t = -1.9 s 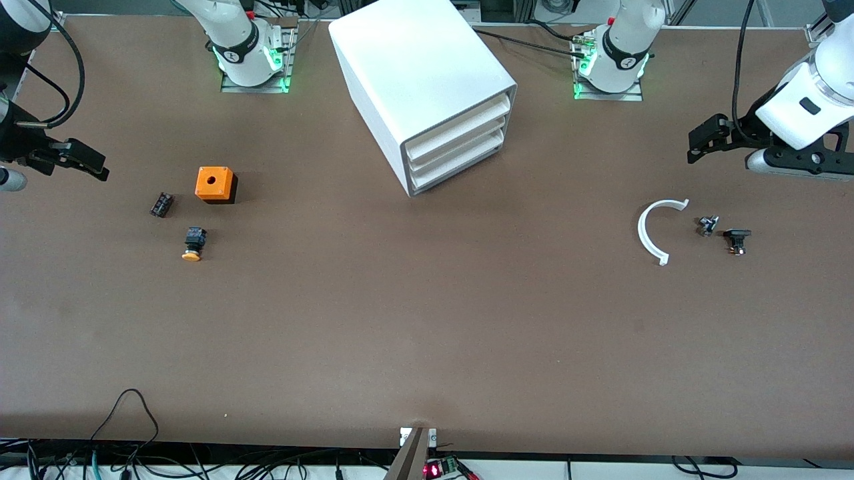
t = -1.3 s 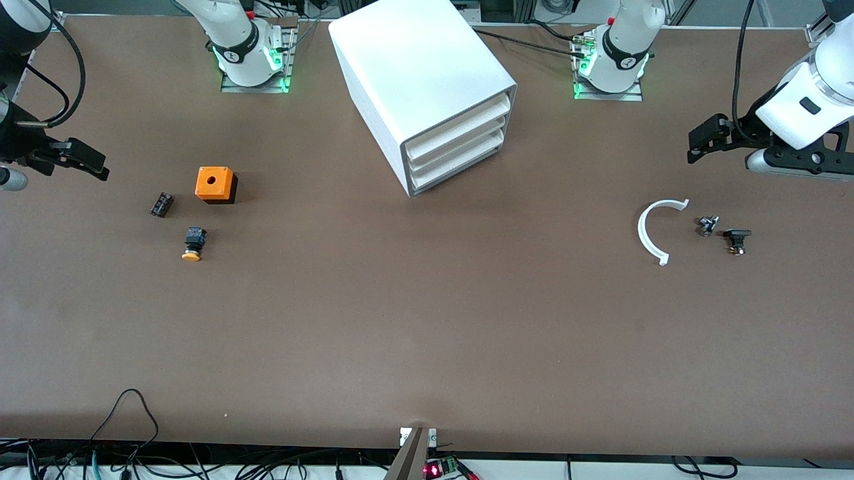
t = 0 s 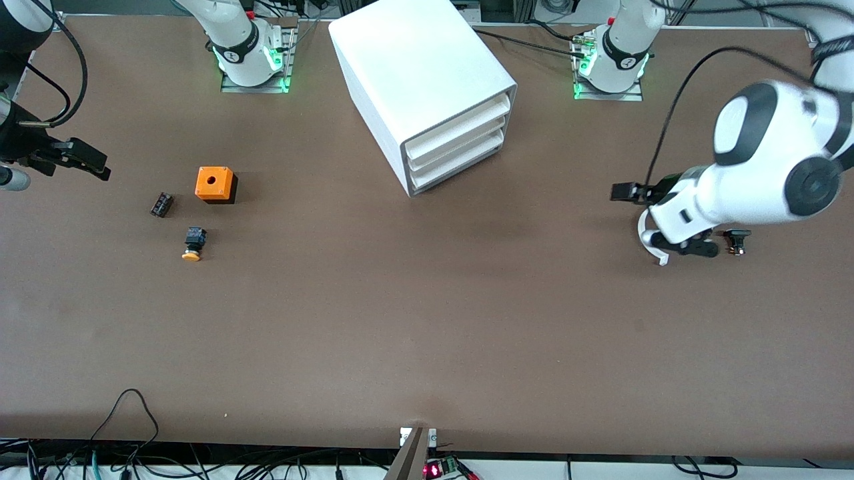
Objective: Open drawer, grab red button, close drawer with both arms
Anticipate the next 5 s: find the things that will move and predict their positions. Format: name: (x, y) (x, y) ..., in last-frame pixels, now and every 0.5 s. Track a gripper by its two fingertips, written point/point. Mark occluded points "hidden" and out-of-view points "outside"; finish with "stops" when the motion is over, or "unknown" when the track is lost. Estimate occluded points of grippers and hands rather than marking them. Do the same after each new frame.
white drawer: (438, 107) (438, 107) (438, 107) (438, 107) (440, 111) (455, 134) (469, 158) (476, 169) stops
robot's left gripper: (613, 195)/(652, 203) (528, 202)/(553, 206) (475, 158)/(494, 166) (464, 139)/(483, 147) (465, 135)/(477, 140) (493, 171)/(496, 172) (510, 203)/(521, 206) (575, 223)/(592, 231) (658, 174)/(700, 192) (695, 147)/(750, 160) (699, 155)/(755, 166)
robot's right gripper: (55, 172)/(105, 176) (57, 173)/(108, 176) (70, 172)/(122, 175) (85, 171)/(137, 171) (100, 171)/(152, 170) (109, 172)/(162, 169) (191, 207)/(242, 194) (297, 220)/(340, 196) (397, 233)/(422, 195) (446, 228)/(458, 189) (468, 205)/(469, 168)

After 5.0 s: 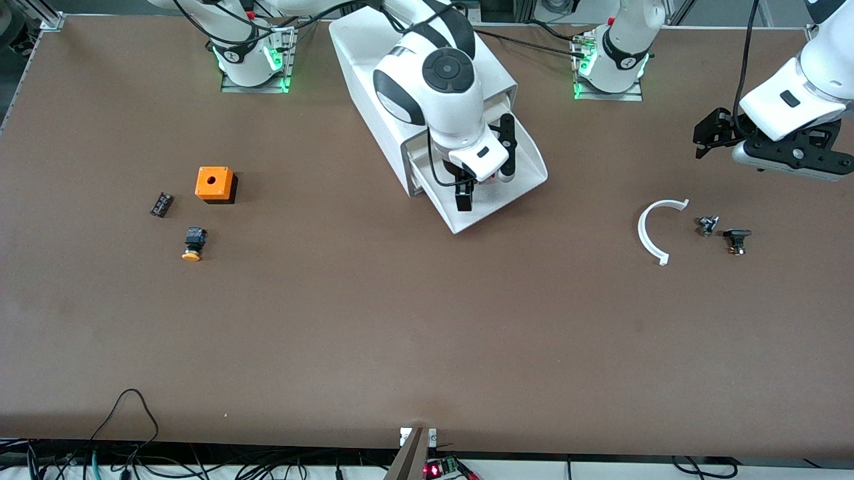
red push button: hidden (476, 173) (476, 173) (476, 173) (476, 173) (479, 176) (481, 177) (457, 193) (410, 211) (331, 227) (252, 243)
robot's left gripper: (699, 154)/(755, 166) (705, 164)/(762, 172) (708, 164)/(764, 172) (708, 164)/(764, 172) (708, 164)/(764, 172) (708, 164)/(764, 172) (708, 164)/(764, 172) (701, 169)/(756, 177) (612, 217)/(657, 217) (542, 238)/(579, 232) (499, 216)/(533, 208)
robot's right gripper: (467, 206)/(468, 169) (472, 188)/(467, 152) (470, 191)/(464, 155) (470, 200)/(464, 165) (470, 197)/(465, 171) (473, 188)/(469, 173) (474, 188)/(471, 174) (455, 191)/(457, 175) (399, 228)/(411, 213) (293, 245)/(312, 237) (237, 244)/(256, 242)

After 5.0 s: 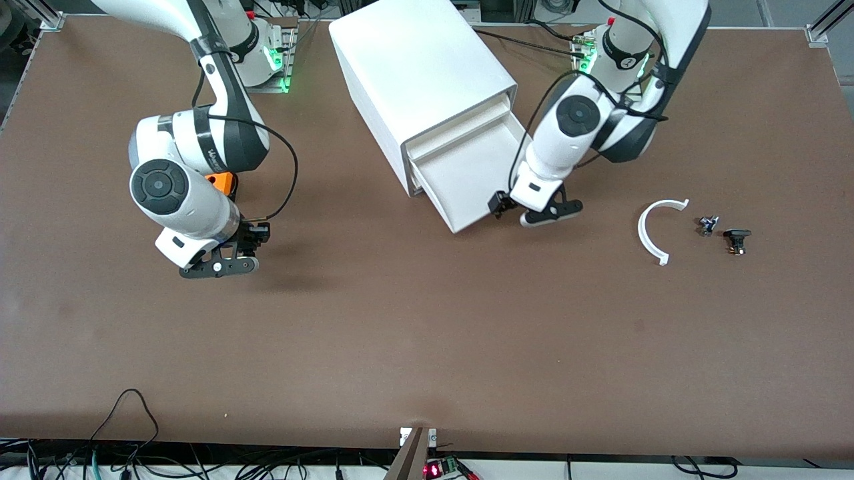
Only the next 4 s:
white drawer: (476, 169) (447, 122) (438, 107) stops
red push button: (248, 244) (258, 238) (264, 235) stops
robot's left gripper: (497, 214)/(531, 206) (465, 170)/(497, 161) (463, 163)/(496, 154) (535, 221)/(568, 206) (629, 195)/(675, 189) (689, 157)/(744, 156) (686, 161)/(742, 161) (699, 169)/(754, 171) unknown
robot's right gripper: (238, 244)/(256, 242) (251, 234)/(268, 234) (254, 229)/(270, 228) (255, 226)/(270, 226) (247, 227)/(275, 227) (227, 225)/(267, 225) (156, 215)/(202, 224) (73, 216)/(123, 229) unknown

